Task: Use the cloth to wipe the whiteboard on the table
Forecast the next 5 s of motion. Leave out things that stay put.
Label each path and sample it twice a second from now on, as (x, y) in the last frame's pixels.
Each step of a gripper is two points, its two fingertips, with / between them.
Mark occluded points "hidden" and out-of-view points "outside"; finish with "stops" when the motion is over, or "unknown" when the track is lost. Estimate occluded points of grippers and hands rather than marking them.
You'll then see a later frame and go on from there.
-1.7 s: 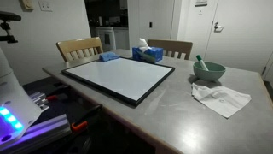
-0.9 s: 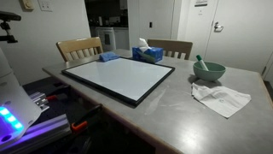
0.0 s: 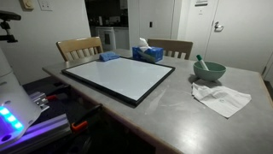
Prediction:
gripper: outside outside outside (141, 2)/(126, 6) (138, 9)/(124, 11) (138, 10)/(123, 11) (126, 19)/(112, 20) (120, 33)/(108, 33) (122, 38)/(111, 38) (121, 40)/(110, 40) (113, 45)/(102, 44)

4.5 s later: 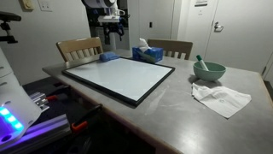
gripper: (121, 40)/(110, 40) (112, 45)/(102, 44) (108, 48)/(98, 45) (109, 51)/(100, 50) (109, 53)/(99, 52) (106, 55)/(97, 54) (108, 55)/(100, 54) (110, 55)/(103, 54) (108, 57)/(105, 57) stops

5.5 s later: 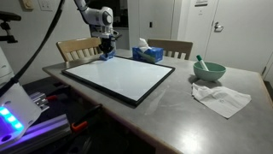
blue cloth: (107, 56) (107, 56) (109, 56) (111, 57) (113, 58) (115, 58) (117, 59) (120, 60) (122, 61) (122, 62) (125, 64)
black-framed whiteboard: (121, 77) (121, 77) (121, 77) (121, 77) (121, 77) (121, 77) (123, 78) (126, 80) (129, 82) (129, 84) (132, 85)
gripper: (107, 57)/(106, 57) (107, 57)/(106, 57) (108, 58)/(107, 57) (112, 59)/(111, 59) (116, 59)/(115, 59) (115, 60)/(114, 60) (117, 61)/(116, 60) (119, 62)/(118, 62) (121, 63)/(120, 62) (121, 64)/(120, 63) (124, 65)/(123, 65)

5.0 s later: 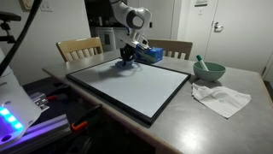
blue cloth: (125, 64) (128, 64) (133, 65) (140, 68) (143, 69) (146, 70) (157, 74) (168, 77) (174, 79) (178, 80) (175, 83)
gripper: (124, 65)/(123, 65) (127, 66)/(127, 65) (131, 67)/(130, 67) (139, 70)/(138, 69) (142, 71)/(141, 71) (145, 72)/(144, 71) (156, 75)/(155, 75) (167, 78)/(166, 78) (175, 80)/(174, 80) (175, 83)/(174, 82) (172, 85)/(170, 85)

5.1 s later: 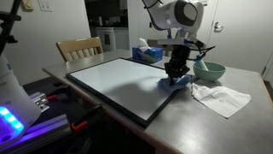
blue cloth: (174, 84) (170, 85) (162, 85) (154, 84) (148, 81) (141, 79) (136, 77) (135, 77) (131, 75) (124, 71) (119, 68)
gripper: (171, 86)/(170, 85) (167, 88)/(166, 87) (160, 88)/(158, 87) (151, 85)/(150, 85) (145, 83)/(144, 82) (139, 80)/(138, 79) (133, 78)/(132, 78) (133, 78)/(132, 77) (129, 76)/(128, 75) (121, 72)/(120, 72) (116, 70)/(115, 69)

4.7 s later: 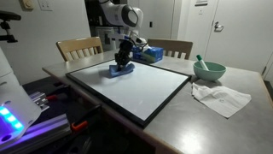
blue cloth: (121, 70) (118, 68) (114, 65) (108, 63) (104, 63) (104, 63) (102, 64) (98, 64) (96, 65) (94, 66) (92, 66)
gripper: (119, 71)/(118, 71) (115, 69)/(114, 68) (112, 66)/(112, 66) (107, 65)/(106, 64) (102, 64)/(101, 64) (102, 65)/(101, 65) (102, 65)/(101, 64) (98, 65)/(97, 65) (92, 67)/(92, 67) stops

